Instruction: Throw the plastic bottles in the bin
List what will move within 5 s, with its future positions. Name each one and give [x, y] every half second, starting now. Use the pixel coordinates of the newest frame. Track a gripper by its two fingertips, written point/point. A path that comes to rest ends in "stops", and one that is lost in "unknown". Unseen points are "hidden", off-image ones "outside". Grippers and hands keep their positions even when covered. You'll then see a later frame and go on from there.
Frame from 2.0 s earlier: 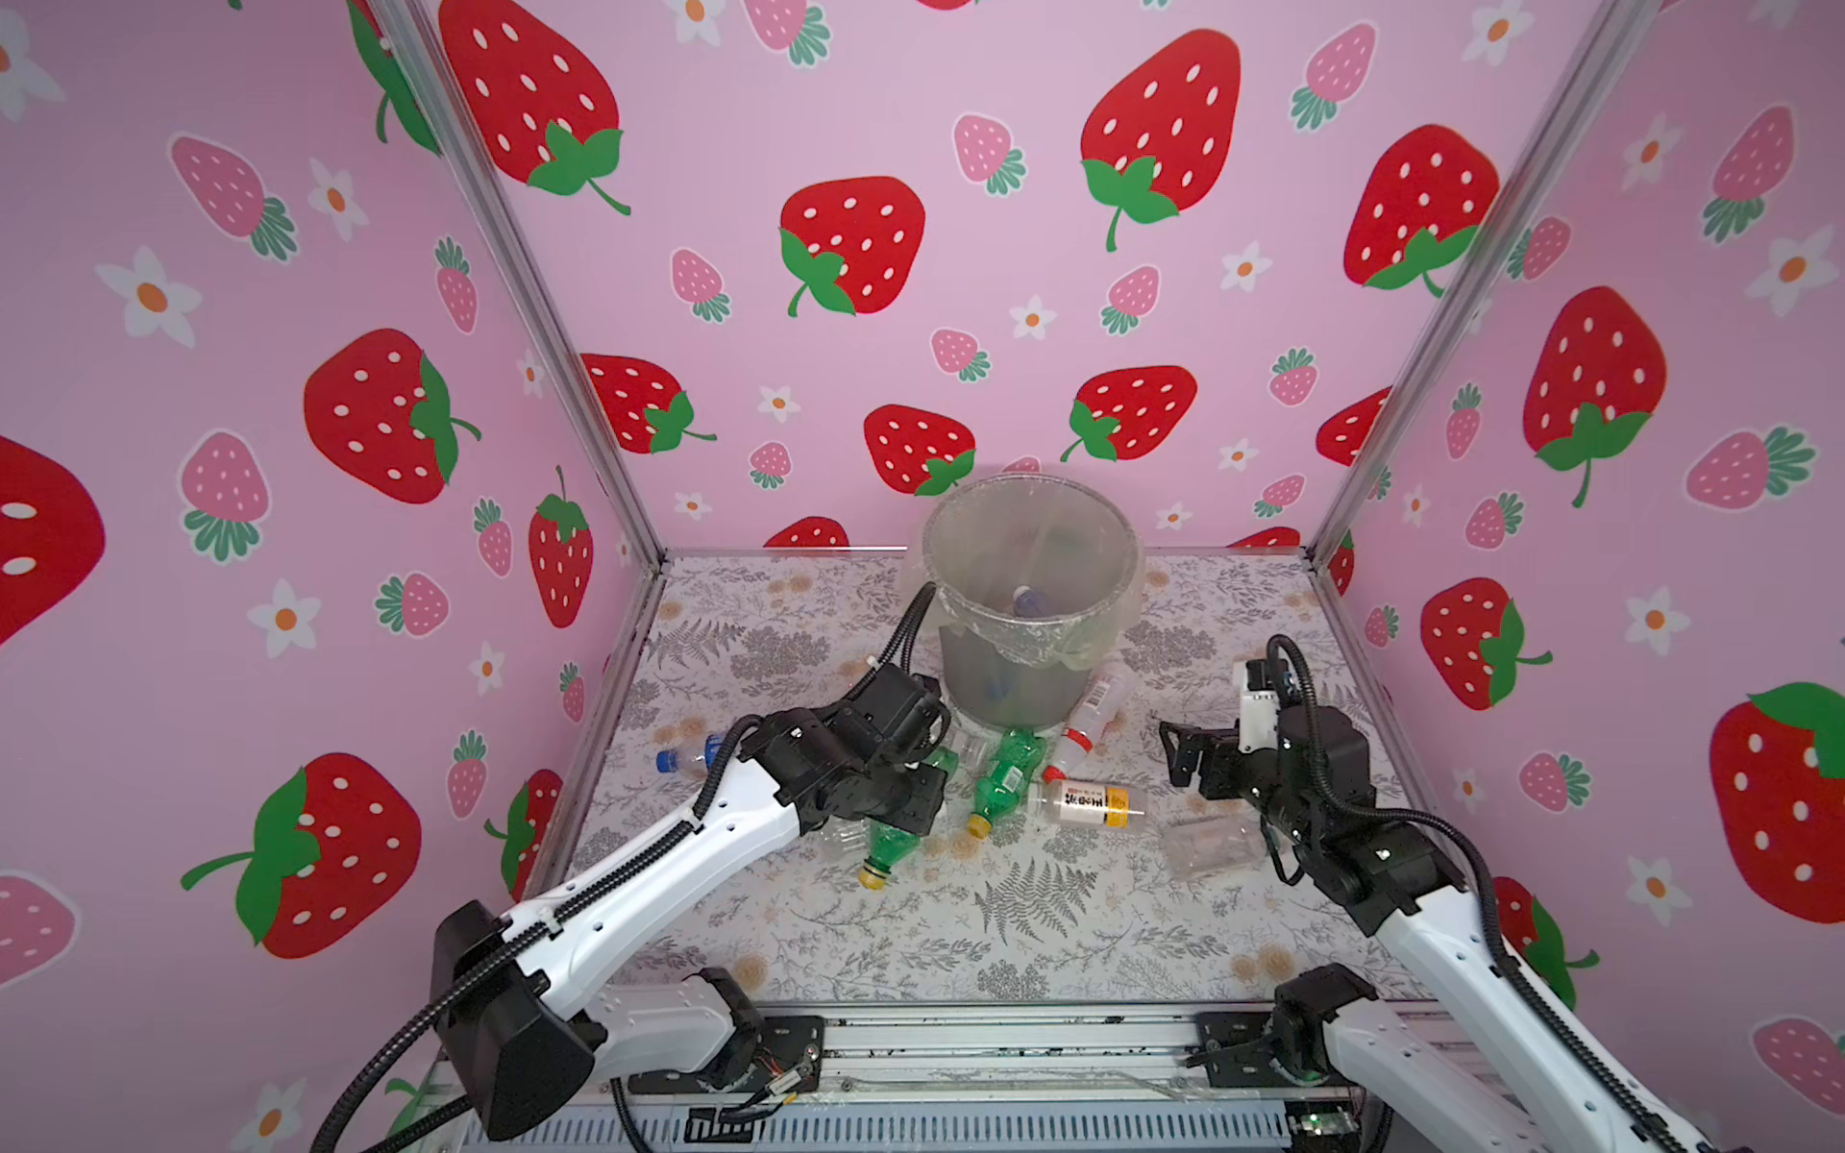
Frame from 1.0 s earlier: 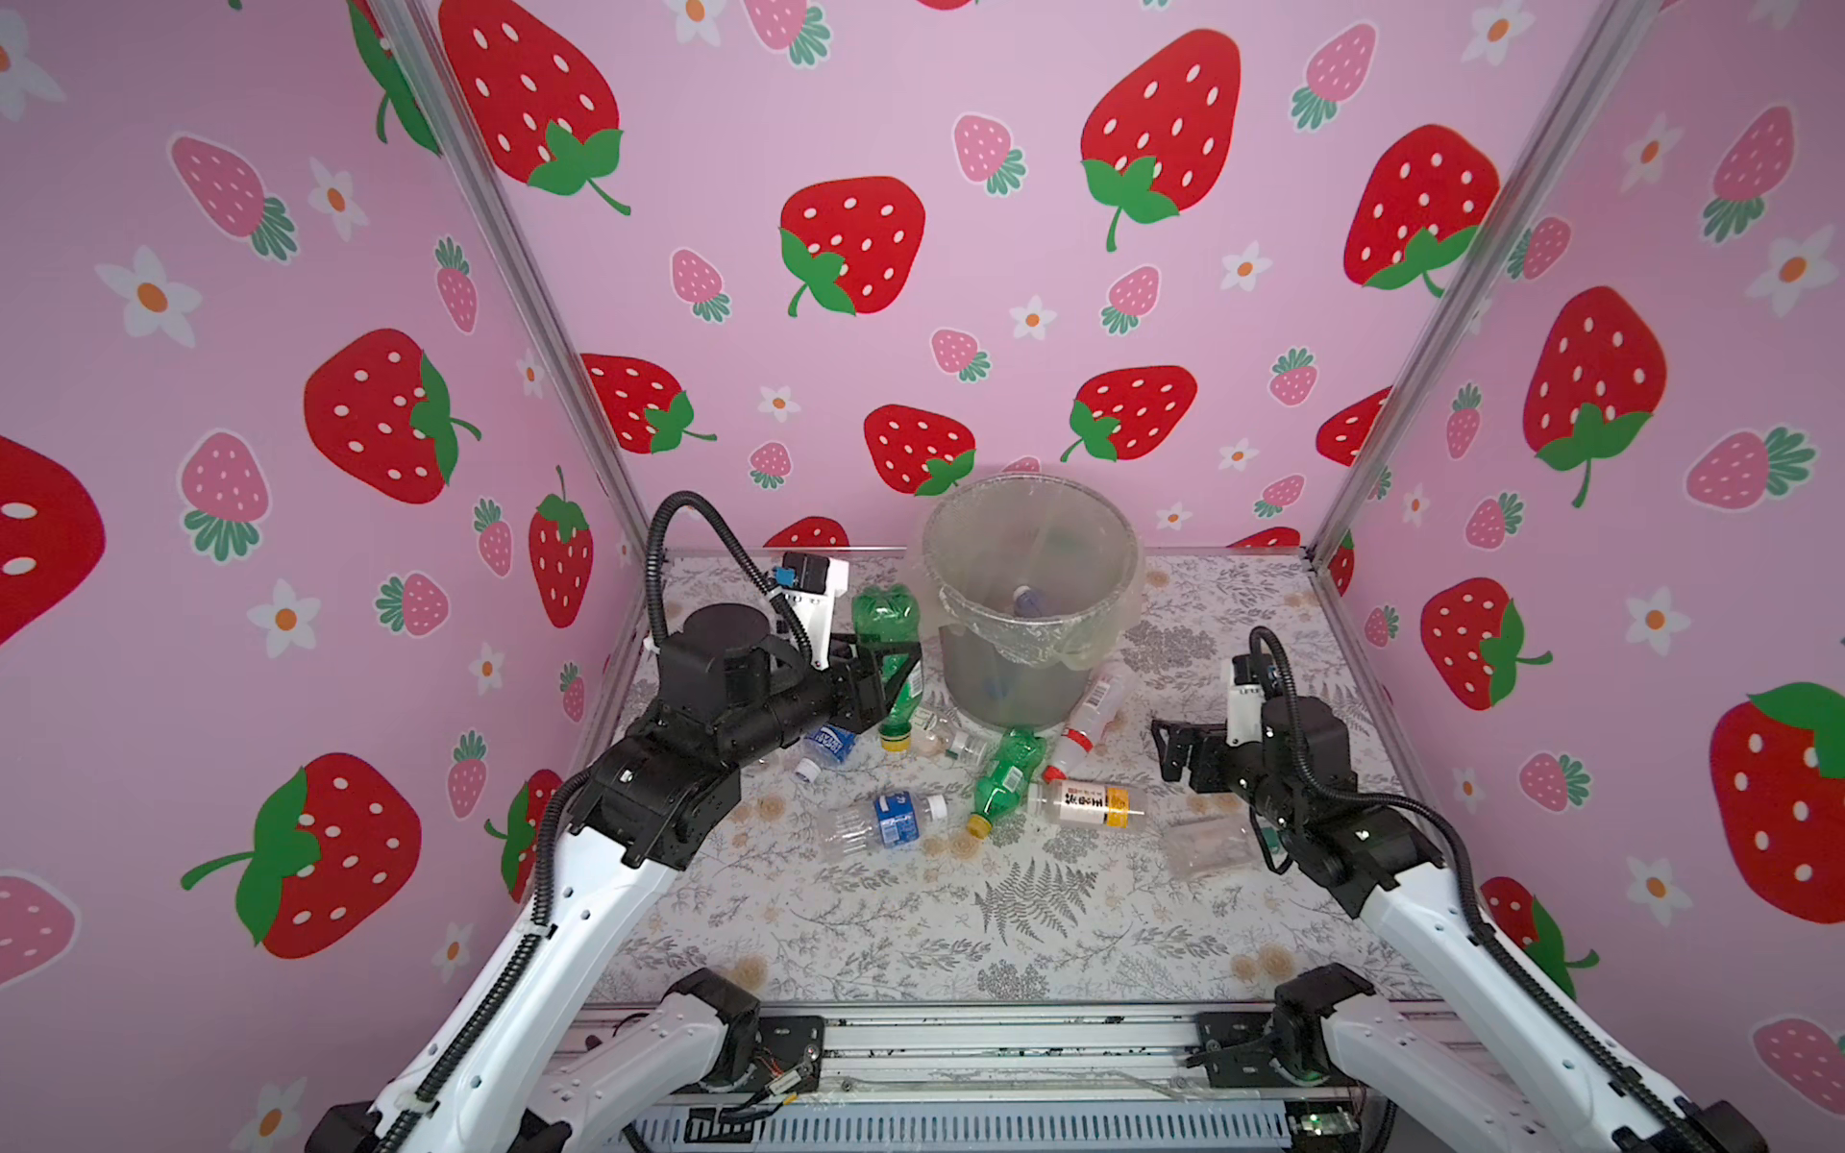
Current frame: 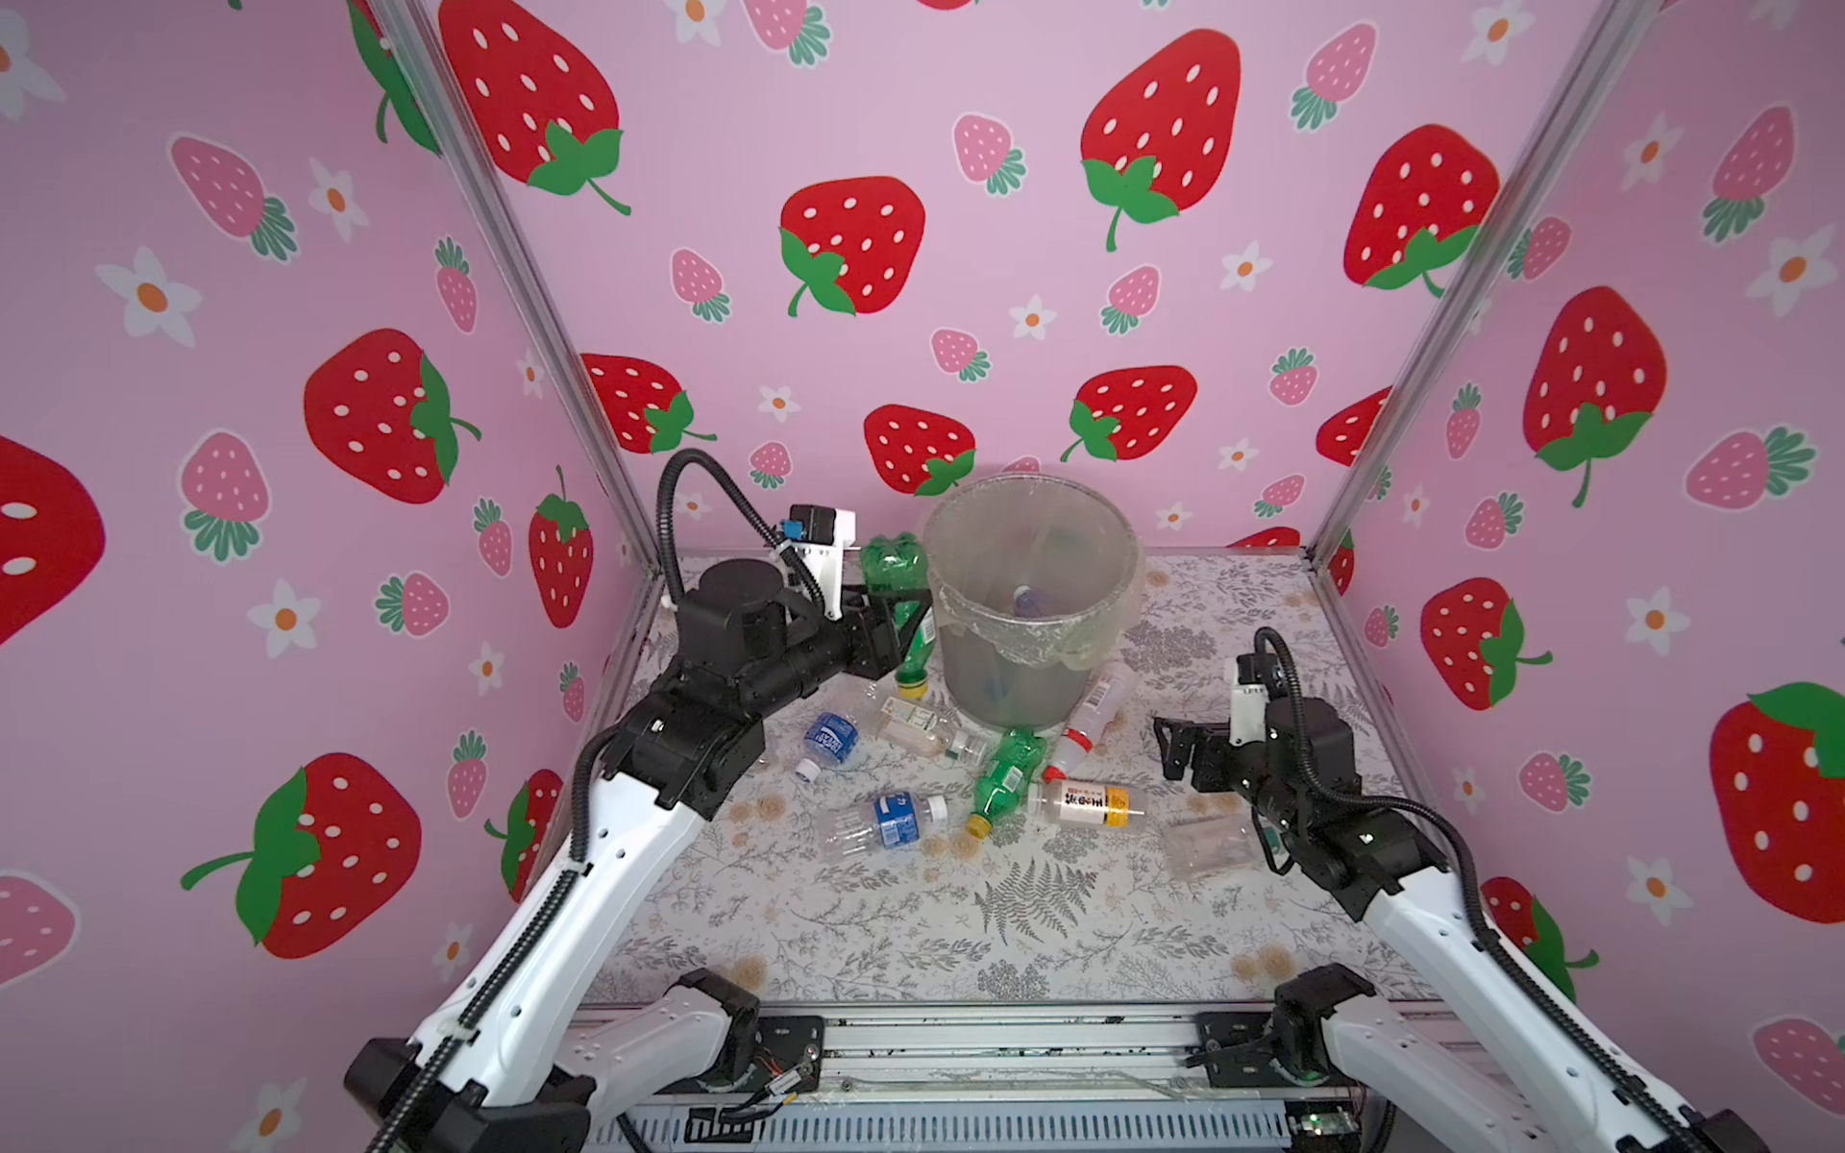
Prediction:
green bottle with yellow cap: [899, 602] [968, 597] [1007, 601] stops
robot's left gripper: [893, 591]/[928, 597] [997, 441]/[1064, 442] [932, 440]/[1010, 445] [870, 529]/[949, 534] [840, 623]/[916, 624] [836, 662]/[910, 662] [828, 664]/[903, 664] [810, 668]/[886, 665] stops
robot's right gripper: [1160, 716]/[1229, 719] [1163, 715]/[1232, 718] [1165, 713]/[1234, 718] [1163, 716]/[1231, 724] [1161, 722]/[1226, 738] [1173, 734]/[1237, 762] [1178, 747]/[1241, 790] [1216, 743]/[1271, 802] [1220, 763]/[1269, 830] [1207, 791]/[1251, 860] [1187, 794]/[1228, 861]

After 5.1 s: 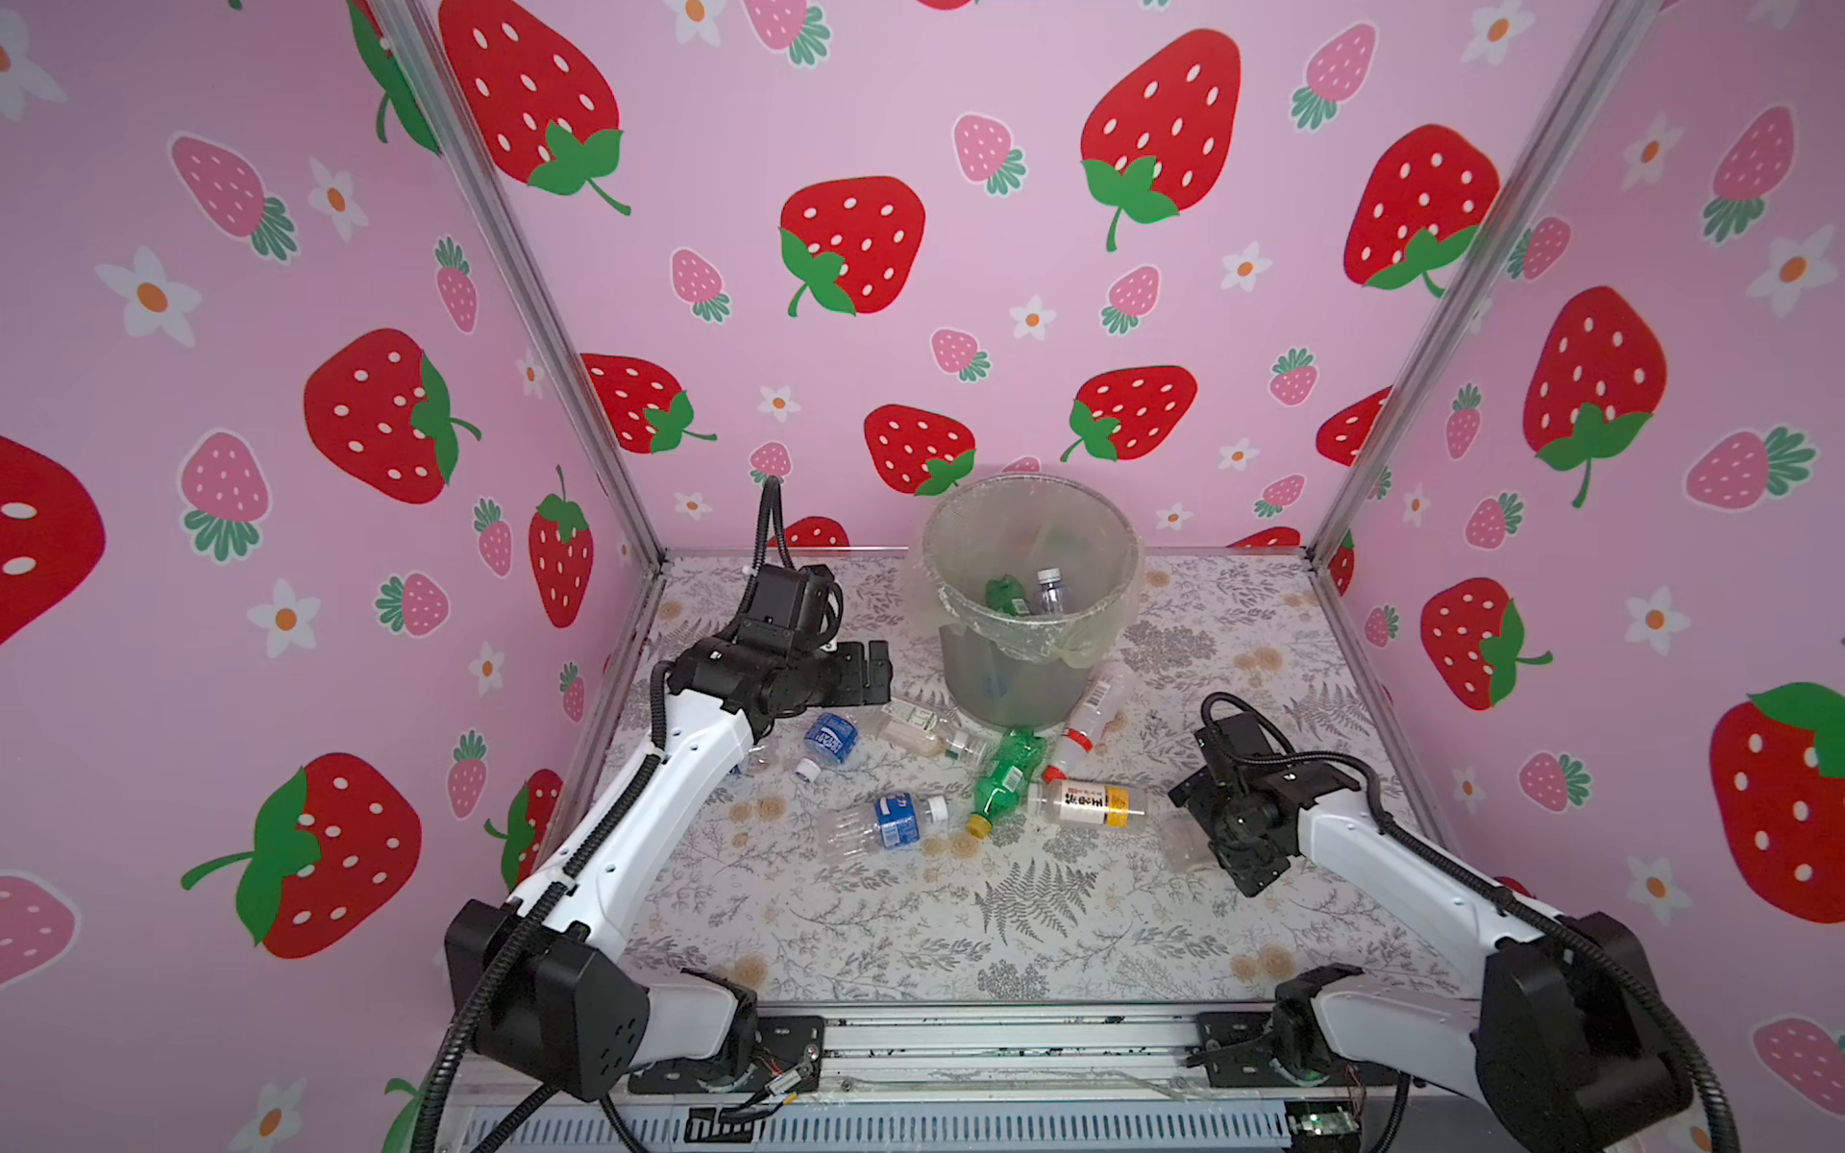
clear bottle with green neck label: [1217, 842] [1219, 839] [1225, 807] [1237, 729] [1234, 680] [1228, 640] [1207, 609] [1116, 526] [1001, 590] [1002, 601] [1003, 611]
robot's left gripper: [816, 676]/[890, 672] [817, 676]/[891, 671] [810, 676]/[883, 669] [801, 672]/[874, 661] [799, 675]/[870, 661] [792, 676]/[862, 660] [793, 676]/[858, 655] [791, 674]/[855, 652] [785, 670]/[851, 648] stops
robot's right gripper: [1186, 798]/[1227, 865] [1193, 811]/[1221, 852] [1197, 784]/[1227, 814] [1208, 723]/[1240, 744] [1203, 693]/[1237, 706] [1201, 668]/[1234, 671] [1183, 663]/[1213, 662] [1100, 485]/[1134, 491] [1103, 513]/[1167, 528] [1146, 611]/[1212, 626] [1169, 670]/[1237, 684]

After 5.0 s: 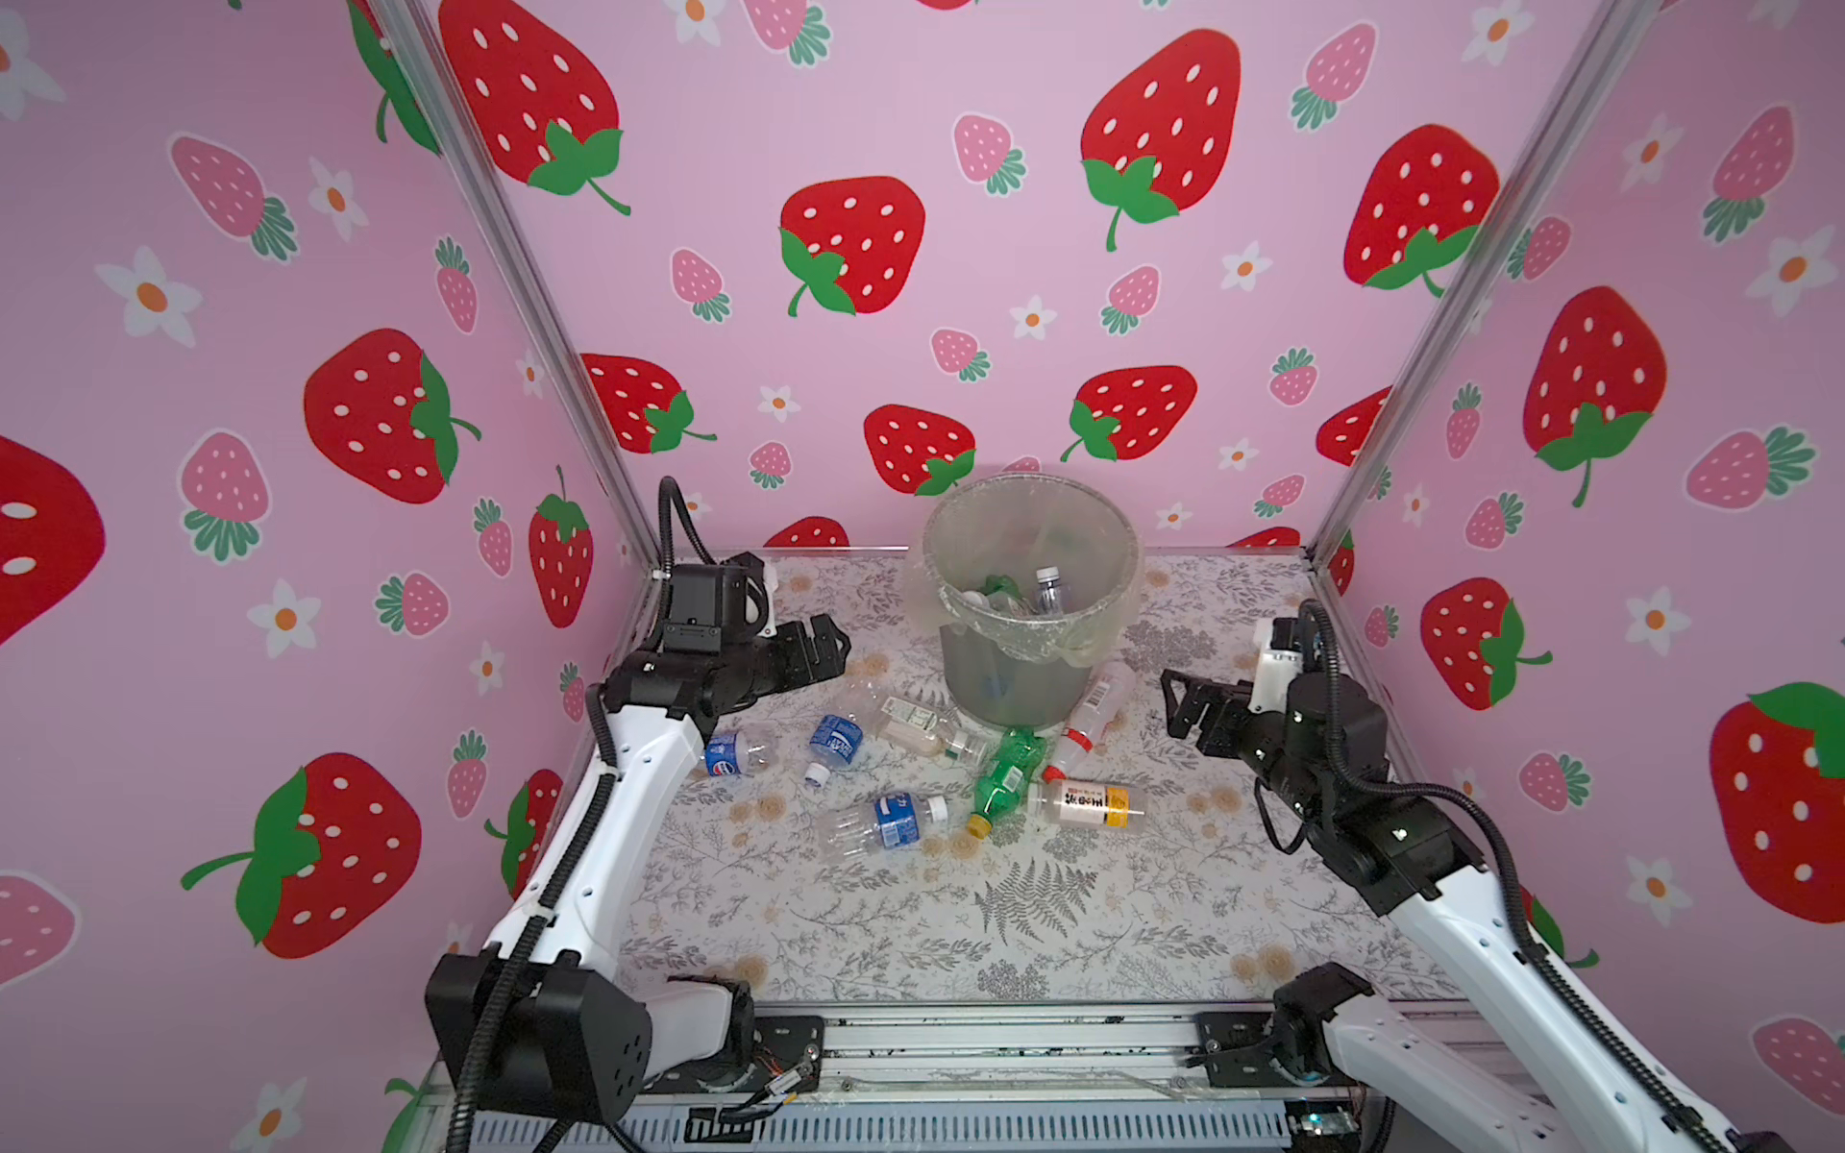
blue-label bottle with white cap: [894, 822] [894, 822] [894, 822] [894, 822] [894, 822] [894, 822] [891, 819] [891, 810] [889, 767] [889, 719] [890, 663]
robot's left gripper: [781, 663]/[848, 643] [812, 698]/[882, 702] [817, 737]/[889, 755] [843, 773]/[906, 810] [850, 800]/[902, 851] [850, 798]/[899, 850] [841, 811]/[883, 854] [854, 813]/[882, 841] [854, 774]/[886, 798] [852, 749]/[888, 764] [868, 691]/[904, 701]
robot's right gripper: [1169, 670]/[1237, 684] [1148, 707]/[1215, 713] [1144, 717]/[1211, 719] [1145, 724]/[1211, 726] [1146, 726]/[1211, 728] [1146, 729]/[1212, 731] [1158, 730]/[1225, 732] [1158, 732]/[1225, 735] [1157, 732]/[1223, 736] [1157, 739]/[1221, 746] [1154, 743]/[1218, 752]

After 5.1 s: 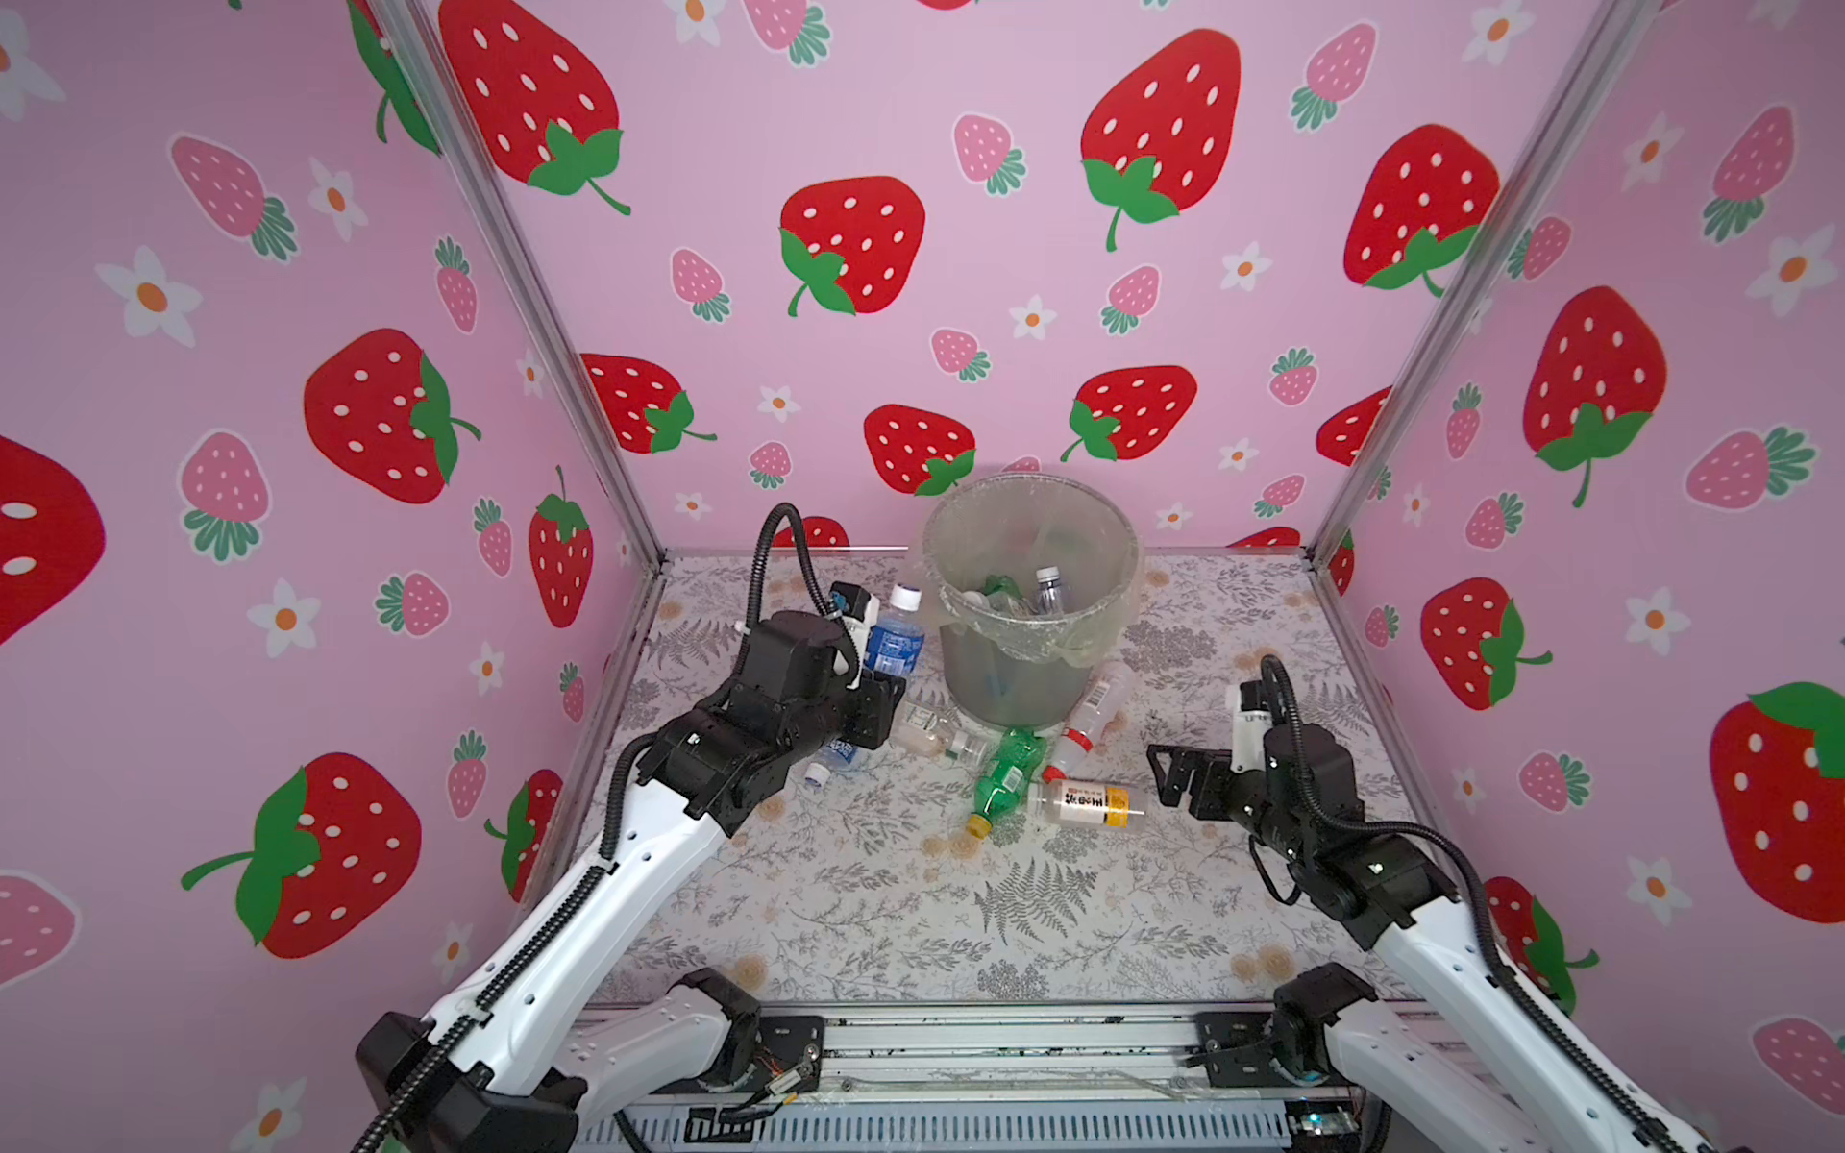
blue-label bottle with white cap: [891, 651] [862, 607] [853, 620] [896, 525] [986, 566] [1058, 600] stops
robot's left gripper: [865, 677]/[902, 686] [847, 626]/[883, 630] [843, 647]/[877, 654] [886, 564]/[920, 569] [988, 504]/[1059, 518] [853, 494]/[940, 502] [804, 595]/[881, 592] [797, 626]/[873, 628] stops
robot's right gripper: [1152, 744]/[1215, 754] [1146, 750]/[1210, 760] [1146, 749]/[1211, 760] [1151, 747]/[1216, 757] [1157, 748]/[1223, 757] [1156, 749]/[1221, 758] [1143, 747]/[1206, 760] [1128, 747]/[1187, 764] [1103, 742]/[1156, 764] [1089, 734]/[1140, 757] [1069, 730]/[1117, 750]

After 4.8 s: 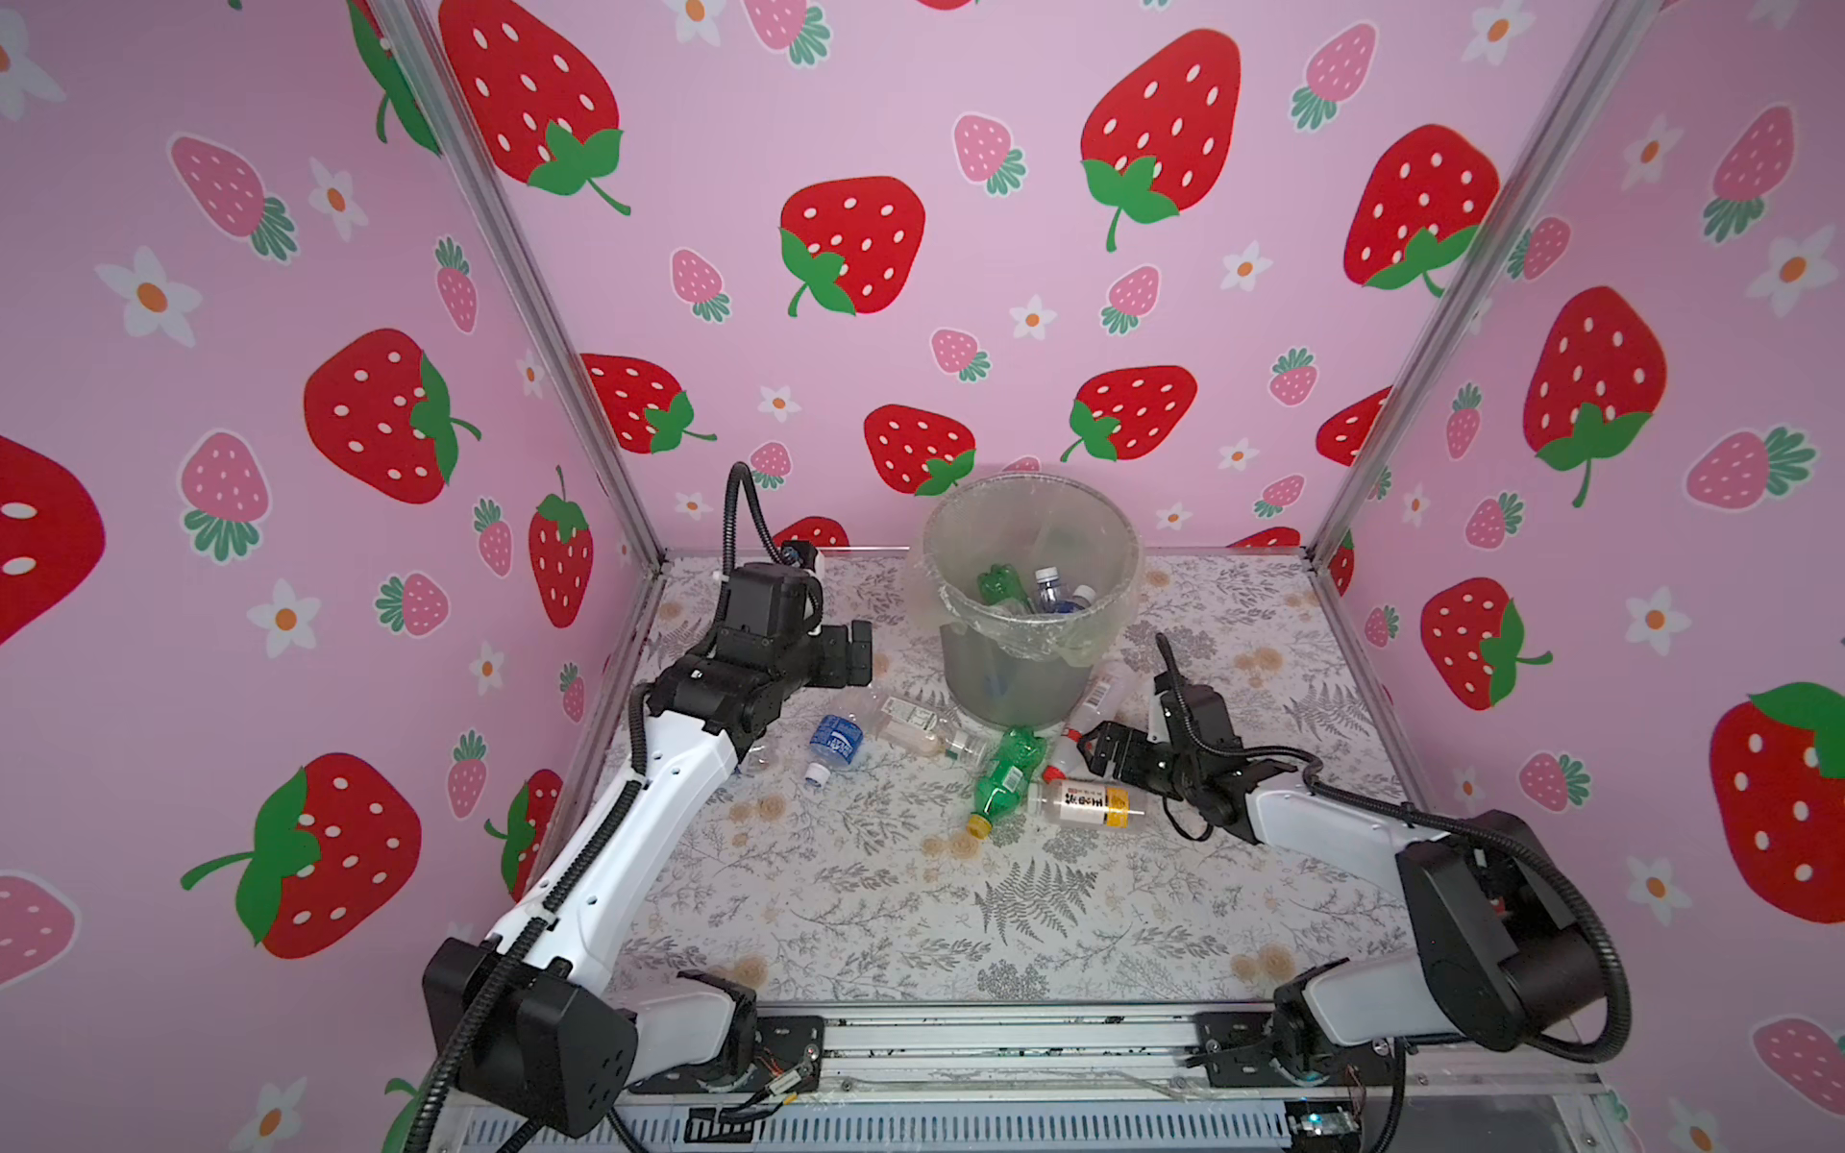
clear bottle with red cap: [1090, 721] [1090, 721] [1090, 721] [1090, 721] [1111, 718] [1132, 715] [1153, 712] [1197, 688] [1221, 665] [1231, 602] [1205, 579]
robot's right gripper: [1079, 736]/[1129, 757] [1062, 727]/[1106, 749] [1055, 730]/[1096, 753] [1055, 725]/[1089, 745] [1062, 728]/[1086, 742] [1084, 720]/[1106, 731] [1132, 722]/[1158, 732] [1172, 715]/[1201, 723] [1192, 699]/[1223, 706] [1196, 643]/[1227, 648] [1172, 618]/[1201, 622]

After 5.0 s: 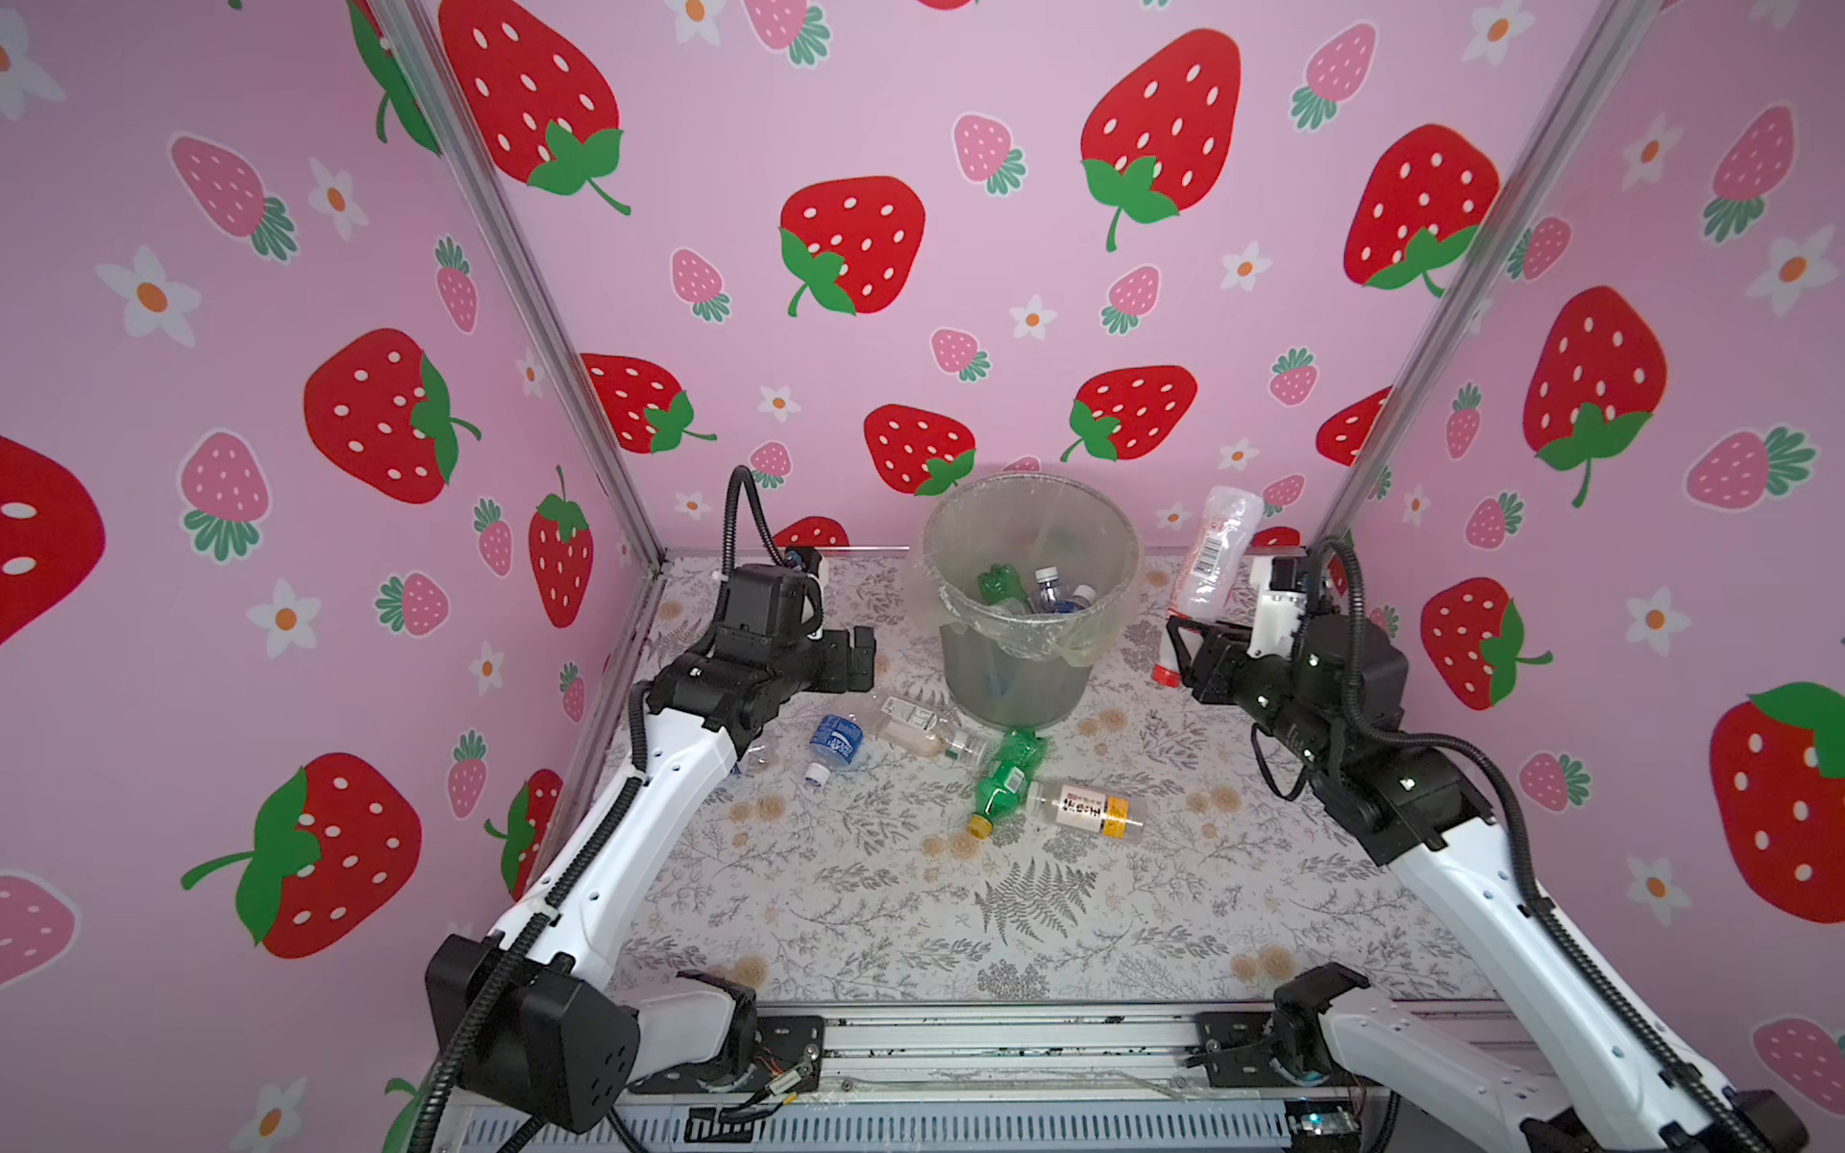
clear bottle with red cap: [1205, 579] [1055, 522] [1009, 575] stops
bottle with orange and white label: [1087, 810] [1087, 810] [1087, 810] [1087, 810] [1087, 810] [1087, 810] [1087, 810] [1087, 810] [1087, 810] [1081, 822] [1063, 840]
robot's left gripper: [798, 642]/[873, 647] [798, 643]/[873, 647] [798, 643]/[873, 647] [799, 643]/[874, 646] [837, 660]/[908, 663] [894, 724]/[965, 739] [930, 773]/[1000, 791] [952, 787]/[1017, 809] [982, 771]/[1037, 793] [982, 773]/[1029, 792] [971, 785]/[1012, 801]
robot's right gripper: [1172, 618]/[1201, 622] [1051, 499]/[1113, 512] [1152, 568]/[1221, 578] [1146, 662]/[1213, 668] [1141, 710]/[1207, 714] [1130, 728]/[1193, 729] [1136, 741]/[1199, 741] stops

